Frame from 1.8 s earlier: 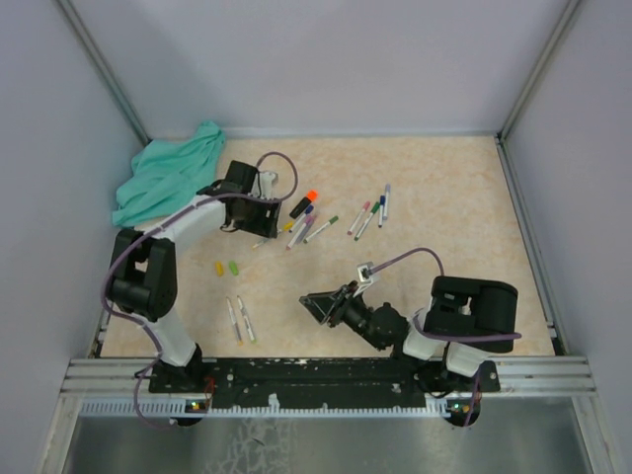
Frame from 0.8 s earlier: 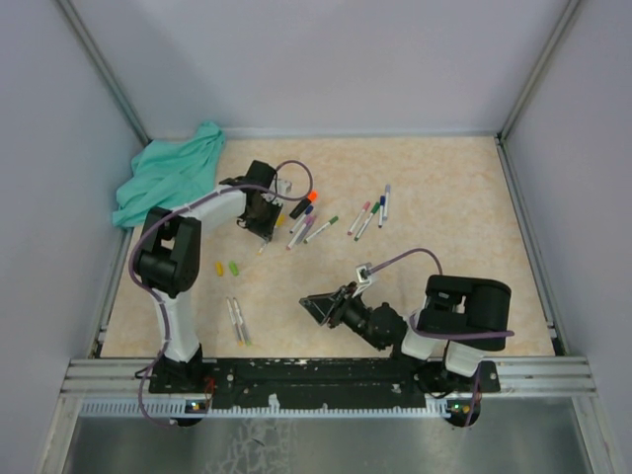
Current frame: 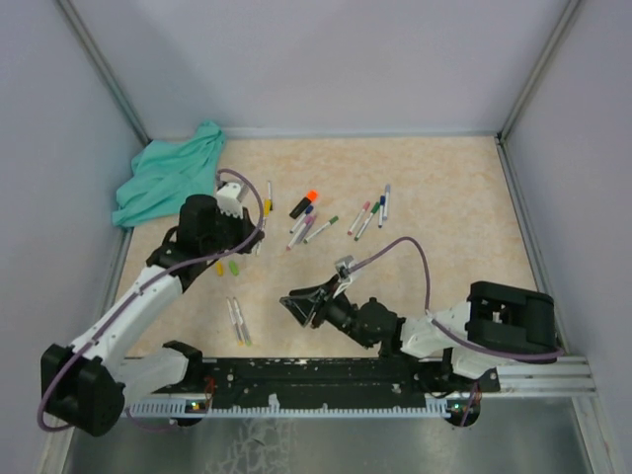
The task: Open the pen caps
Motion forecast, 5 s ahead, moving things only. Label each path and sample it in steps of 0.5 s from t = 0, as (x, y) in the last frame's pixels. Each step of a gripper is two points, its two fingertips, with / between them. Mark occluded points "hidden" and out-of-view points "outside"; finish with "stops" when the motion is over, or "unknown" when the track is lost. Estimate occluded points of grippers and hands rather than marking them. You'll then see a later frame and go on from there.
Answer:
white pen with yellow tip: (263, 229) (269, 241) (272, 244) (272, 245) (272, 247) (274, 265) (273, 280) (270, 289) stops
yellow pen cap: (267, 207) (271, 218) (273, 221) (273, 222) (272, 224) (273, 243) (272, 255) (268, 258) stops
robot's left gripper: (263, 234)/(263, 234) (270, 246)/(270, 246) (271, 249)/(271, 249) (273, 251)/(273, 251) (268, 246)/(276, 255) (269, 250)/(273, 260) (272, 258)/(272, 263) (273, 260)/(272, 264) (272, 262)/(272, 262) stops
robot's right gripper: (282, 297)/(290, 291) (269, 293)/(287, 278) (259, 274)/(278, 261) (265, 265)/(271, 262) (267, 269)/(268, 268) (270, 295)/(271, 294) (266, 301)/(267, 300) (262, 303)/(263, 302) (261, 306)/(265, 298) (254, 283)/(259, 277) (256, 284)/(256, 283)

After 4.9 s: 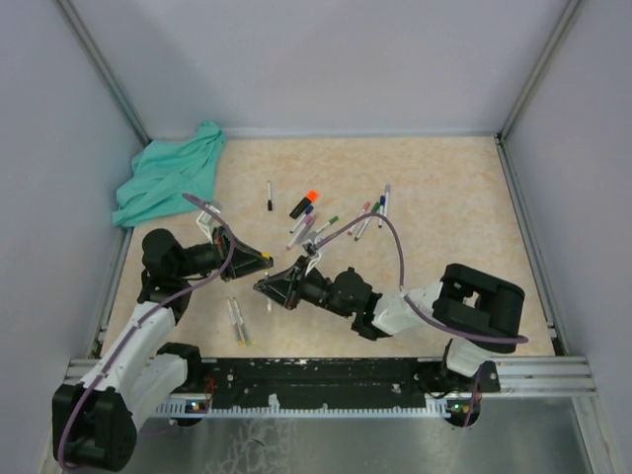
white pen with yellow tip: (268, 291) (262, 295) (257, 298) (257, 299) (256, 302) (254, 309) stops
yellow pen cap: (266, 258) hidden hidden hidden hidden hidden hidden hidden hidden hidden (247, 267)
robot's left gripper: (271, 260)/(271, 260) (248, 204)/(248, 204) (228, 219)/(228, 219) (219, 226)/(219, 226) (217, 227)/(217, 227) (217, 227)/(217, 227) (218, 228)/(218, 228) (227, 229)/(227, 229) (240, 232)/(240, 232) (246, 247)/(246, 247) (248, 256)/(248, 256)
robot's right gripper: (256, 283)/(257, 282) (252, 297)/(253, 296) (250, 298)/(251, 297) (252, 296)/(254, 296) (253, 302)/(255, 301) (252, 307)/(255, 306) (251, 307)/(256, 305) (251, 308)/(257, 305) (255, 305)/(262, 301) (263, 303)/(271, 299) (269, 294)/(276, 290)

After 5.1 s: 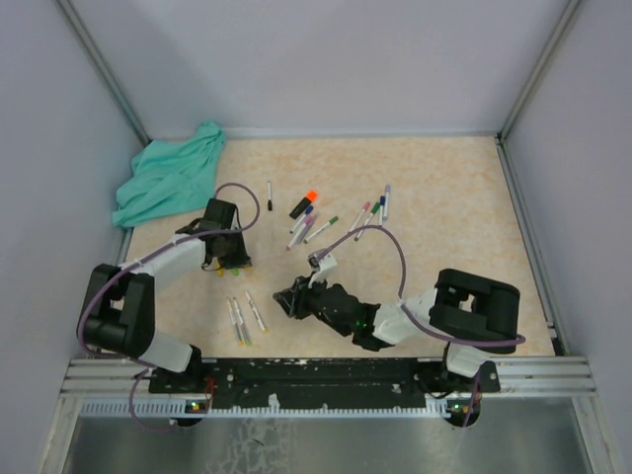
white pen with pink tip: (298, 233) (298, 233) (298, 233) (298, 233) (298, 233) (298, 233) (298, 233) (285, 259) (283, 267) (282, 274) (280, 275)
pink pen cap: (308, 219) (308, 219) (308, 219) (308, 219) (308, 219) (308, 219) (308, 219) (292, 245) (291, 253) (291, 259) (288, 259)
robot's left gripper: (247, 264)/(249, 264) (240, 265)/(249, 263) (244, 224)/(269, 226) (279, 220)/(293, 223) (281, 239)/(291, 242) (286, 242)/(292, 244) (291, 244)/(293, 245) (278, 271)/(279, 272) (272, 272)/(280, 275) (280, 274)/(286, 276) (281, 276)/(281, 276)
robot's right gripper: (275, 293)/(282, 290) (284, 290)/(291, 287) (296, 287)/(306, 283) (307, 284)/(318, 281) (308, 279)/(318, 277) stops

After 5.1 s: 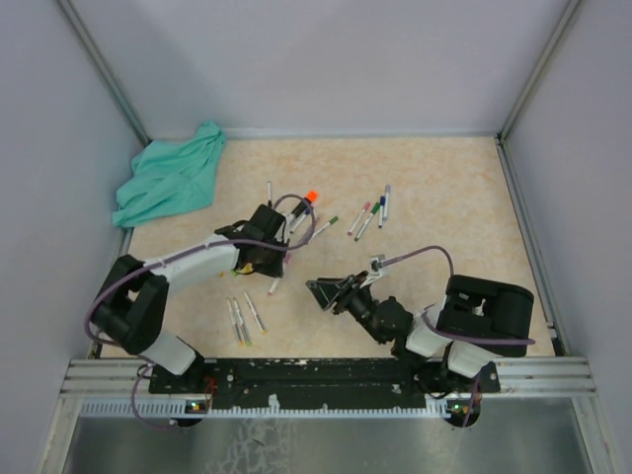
white pen with pink tip: (279, 275) (283, 259) (287, 264) (292, 269) (293, 269) (290, 270) (289, 271) (288, 273) (289, 279) (289, 289) (289, 290)
pink pen cap: (287, 259) (284, 241) (287, 245) (292, 251) (293, 249) (291, 251) (290, 251) (289, 252) hidden hidden hidden
robot's left gripper: (281, 274)/(281, 274) (284, 260)/(284, 260) (289, 264)/(289, 264) (293, 271)/(293, 271) (289, 270)/(299, 274) (287, 243)/(298, 246) (290, 242)/(298, 244) (294, 246)/(298, 248) (296, 249)/(297, 250) (297, 268)/(298, 269) (297, 267)/(298, 268)
robot's right gripper: (308, 280)/(317, 277) (290, 281)/(300, 277) (281, 284)/(292, 279) (284, 286)/(291, 283) (285, 284)/(286, 283) (282, 283)/(283, 283) (281, 285)/(283, 284) (281, 286)/(282, 285) (280, 286)/(283, 284) (283, 290)/(289, 285) (281, 289)/(283, 287)

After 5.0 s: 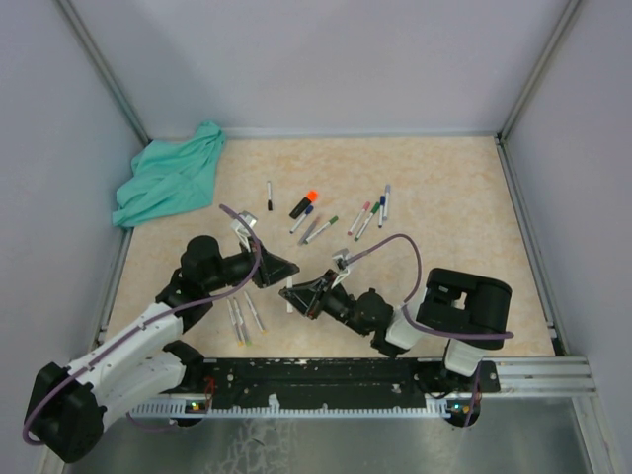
white pen with pink tip: (289, 290) (285, 280) (276, 265) (268, 262) (262, 280) (256, 296) (247, 294) hidden hidden hidden (271, 307)
robot's left gripper: (297, 267)/(298, 268) (287, 248)/(288, 248) (273, 238)/(274, 238) (262, 235)/(264, 235) (242, 200)/(244, 199) (222, 178)/(223, 177) (219, 226)/(221, 226) (214, 225)/(216, 224) (215, 225)/(217, 225) (219, 227)/(221, 226) (232, 232)/(234, 232)
robot's right gripper: (281, 289)/(283, 287) (277, 276)/(279, 275) (269, 266)/(271, 266) (260, 265)/(262, 264) (256, 280)/(257, 279) (258, 300)/(259, 299) (249, 295)/(251, 294) (266, 303)/(268, 302) (266, 304)/(270, 303) (265, 305)/(270, 303) (271, 307)/(277, 304)

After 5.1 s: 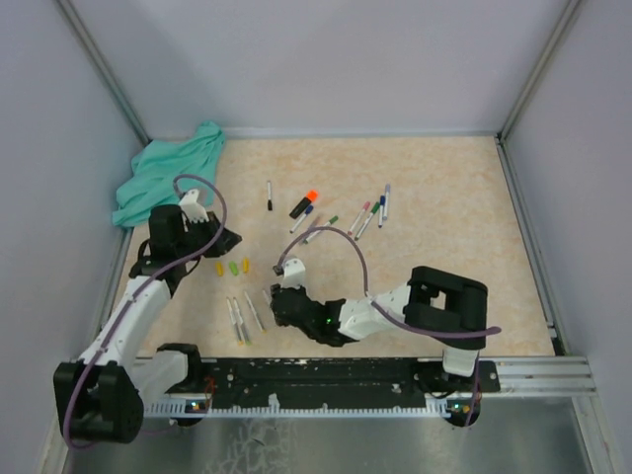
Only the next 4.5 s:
white pen with black cap: (270, 196) (270, 196) (270, 196) (270, 196) (270, 196) (270, 196) (270, 196) hidden hidden (272, 226)
robot's left gripper: (238, 238)/(240, 237) (258, 263)/(261, 263) (256, 269)/(259, 269) (253, 271)/(261, 270) (253, 237)/(265, 236) (253, 187)/(272, 183) (260, 208)/(278, 209) (266, 207)/(273, 208) (271, 209)/(271, 209) (265, 218)/(265, 218)
robot's right gripper: (272, 305)/(277, 302) (274, 296)/(281, 294) (279, 292)/(286, 290) (282, 292)/(289, 290) (281, 292)/(288, 289) (303, 291)/(314, 288) (303, 289)/(314, 287) stops

